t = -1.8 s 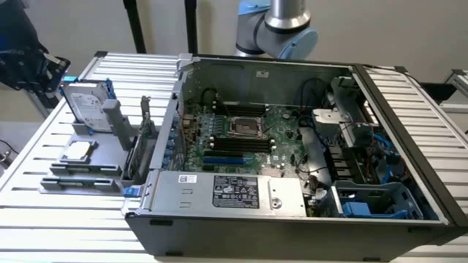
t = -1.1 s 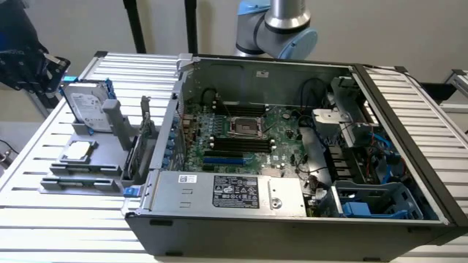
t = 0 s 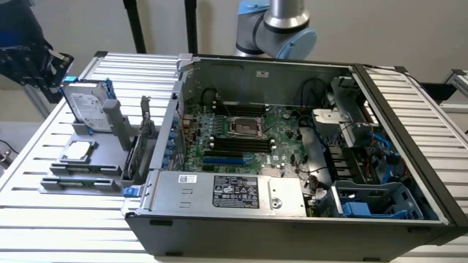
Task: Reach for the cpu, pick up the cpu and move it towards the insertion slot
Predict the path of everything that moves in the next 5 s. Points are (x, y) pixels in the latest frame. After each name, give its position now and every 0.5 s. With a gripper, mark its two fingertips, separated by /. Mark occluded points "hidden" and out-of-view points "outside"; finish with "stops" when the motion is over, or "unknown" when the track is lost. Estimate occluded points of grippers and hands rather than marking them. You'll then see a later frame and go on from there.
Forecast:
black two-finger gripper: (54, 102)/(59, 100) (50, 102)/(56, 100) (48, 102)/(53, 99) (48, 102)/(53, 99) (48, 102)/(53, 99) (45, 101)/(53, 100) (40, 100)/(56, 100) (34, 99)/(61, 99) (33, 101)/(63, 101) (35, 104)/(64, 105) (36, 109)/(66, 110)

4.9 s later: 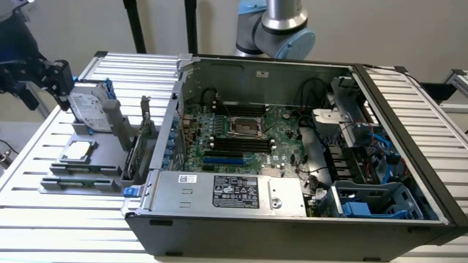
black two-finger gripper: (36, 108)/(65, 110) (39, 112)/(68, 113) (42, 116)/(71, 117) (44, 119)/(73, 120) (46, 122)/(74, 123) (48, 126)/(76, 126) (50, 129)/(78, 130) (53, 132)/(79, 133) (55, 134)/(81, 135) (57, 137)/(83, 138) (58, 140)/(84, 140)

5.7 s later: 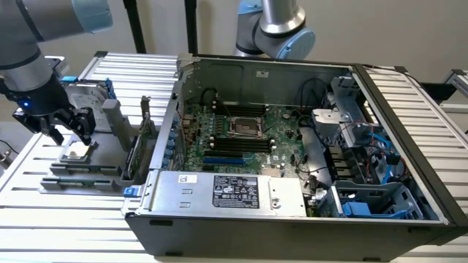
black two-finger gripper: (61, 143)/(86, 144) (62, 146)/(88, 147) (64, 149)/(89, 150) (64, 150)/(89, 151) (64, 150)/(89, 151) (65, 151)/(90, 152) stops

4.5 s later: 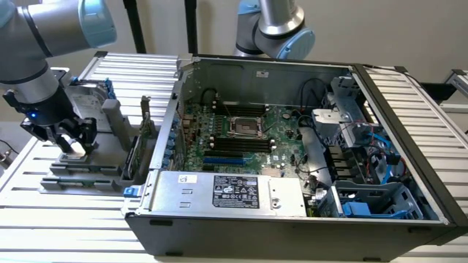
silver square CPU: (76, 150) (76, 150) (75, 150) (74, 149) (73, 147) (71, 145) (68, 140) (64, 133) (61, 126) (59, 119) (59, 113)
black two-finger gripper: (68, 153)/(87, 153) (68, 153)/(87, 153) (67, 153)/(86, 153) (66, 151)/(85, 151) (64, 149)/(84, 150) (63, 147)/(82, 148) (59, 142)/(79, 142) (55, 135)/(76, 135) (51, 129)/(73, 129) (48, 121)/(71, 121) (48, 115)/(72, 115)

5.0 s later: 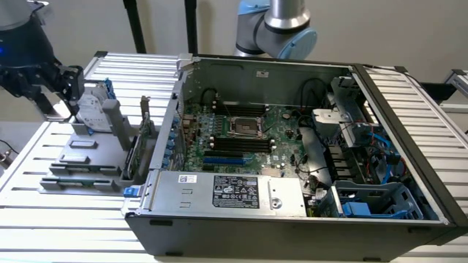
silver square CPU: (59, 113) (69, 107) (79, 102) (90, 99) (101, 95) (113, 91) (124, 88) (136, 84) (149, 82) (162, 82) (175, 81)
black two-finger gripper: (48, 115)/(72, 115) (58, 108)/(82, 109) (67, 103)/(92, 104) (78, 99)/(102, 100) (89, 96)/(114, 97) (100, 92)/(126, 93) (112, 88)/(138, 90) (123, 85)/(150, 86) (136, 83)/(163, 85) (148, 83)/(176, 84) (161, 83)/(190, 84)

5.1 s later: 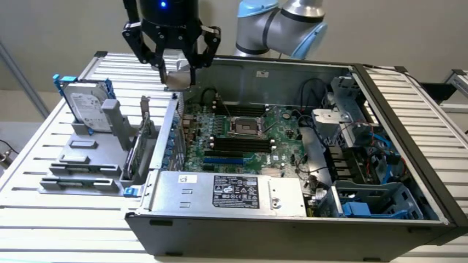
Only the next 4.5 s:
silver square CPU: (178, 81) (191, 82) (204, 83) (217, 85) (230, 88) (239, 87) (247, 85) (250, 82) (251, 79) (251, 79)
black two-finger gripper: (164, 83)/(192, 84) (177, 83)/(206, 85) (190, 85)/(219, 86) (203, 87)/(232, 88) (216, 89)/(244, 90) (227, 89)/(253, 90) (235, 87)/(260, 88) (238, 84)/(262, 85) (239, 82)/(263, 82) (240, 80)/(263, 81)

